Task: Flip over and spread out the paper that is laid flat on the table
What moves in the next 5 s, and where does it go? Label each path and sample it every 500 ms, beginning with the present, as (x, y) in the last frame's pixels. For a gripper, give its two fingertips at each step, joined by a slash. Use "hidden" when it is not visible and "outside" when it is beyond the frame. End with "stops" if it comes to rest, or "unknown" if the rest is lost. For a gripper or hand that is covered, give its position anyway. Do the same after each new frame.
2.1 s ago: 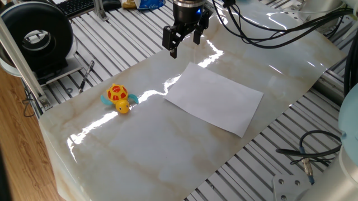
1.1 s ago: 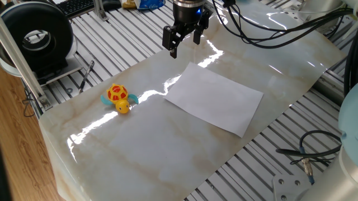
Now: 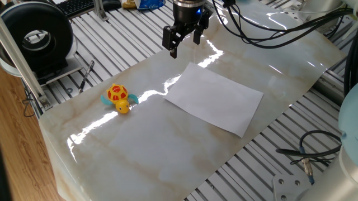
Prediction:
gripper: (174, 55)/(195, 43) (176, 54)/(187, 48) (169, 51)/(179, 45) (167, 51)/(179, 43) (170, 52)/(182, 43) (171, 53)/(183, 43) (171, 54)/(182, 43) (176, 60)/(187, 45) (179, 64)/(188, 48) (185, 69)/(193, 52) (188, 71)/(196, 55)

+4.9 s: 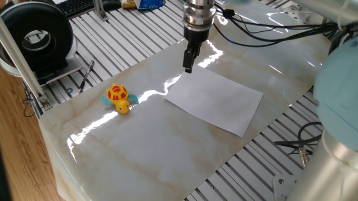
gripper: (187, 71)/(195, 55) (191, 69)/(195, 52) (191, 69)/(195, 54) (187, 69)/(190, 55) (186, 70)/(189, 57) (186, 73)/(190, 61) (189, 73)/(192, 61) (189, 74)/(192, 62) (189, 75)/(192, 63) (189, 74)/(192, 65) (190, 70)/(191, 69)

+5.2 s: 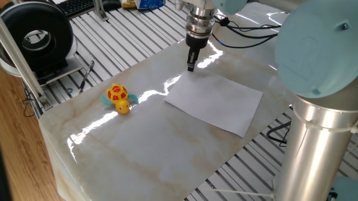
white paper sheet: (215, 98) (214, 98) (211, 98) (212, 96) (218, 92) (226, 87) (230, 80) (231, 73) (234, 66) (239, 61) (235, 57)
gripper: (190, 70)/(190, 70) (190, 68)/(190, 68) (187, 63)/(187, 63) (191, 59)/(191, 59) (193, 52)/(193, 52) (203, 44)/(203, 43) (202, 37)/(202, 37) (200, 32)/(200, 32) (200, 29)/(201, 29) (206, 25)/(206, 25) (203, 25)/(203, 24)

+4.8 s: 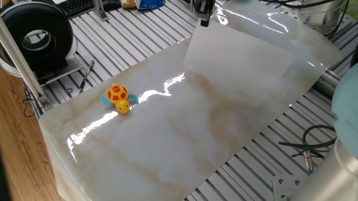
white paper sheet: (237, 58) (233, 55) (230, 54) (224, 56) (221, 56) (223, 57) (223, 59) (216, 54) (212, 48) (212, 46) (212, 44)
gripper: (204, 25)/(204, 25) (202, 22)/(202, 22) (198, 22)/(198, 22) (191, 25)/(191, 25) (187, 25)/(187, 25) (189, 25)/(189, 25) (189, 26)/(189, 25) (185, 17)/(185, 17) (178, 10)/(178, 10) (180, 9)/(181, 8) (182, 8)/(182, 8)

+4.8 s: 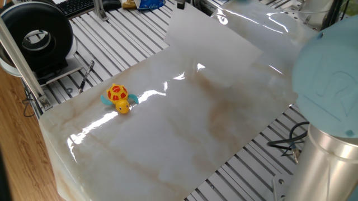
white paper sheet: (212, 44) (212, 43) (208, 43) (203, 47) (200, 52) (207, 55) (214, 58) (216, 59) stops
gripper: (180, 8)/(181, 8) (185, 8)/(185, 8) (180, 13)/(180, 12) (173, 18)/(173, 18) (166, 25)/(175, 13) (164, 26)/(173, 13) (166, 25)/(174, 12) (165, 24)/(173, 11) (168, 22)/(171, 19) (173, 20)/(173, 20) (173, 25)/(173, 25)

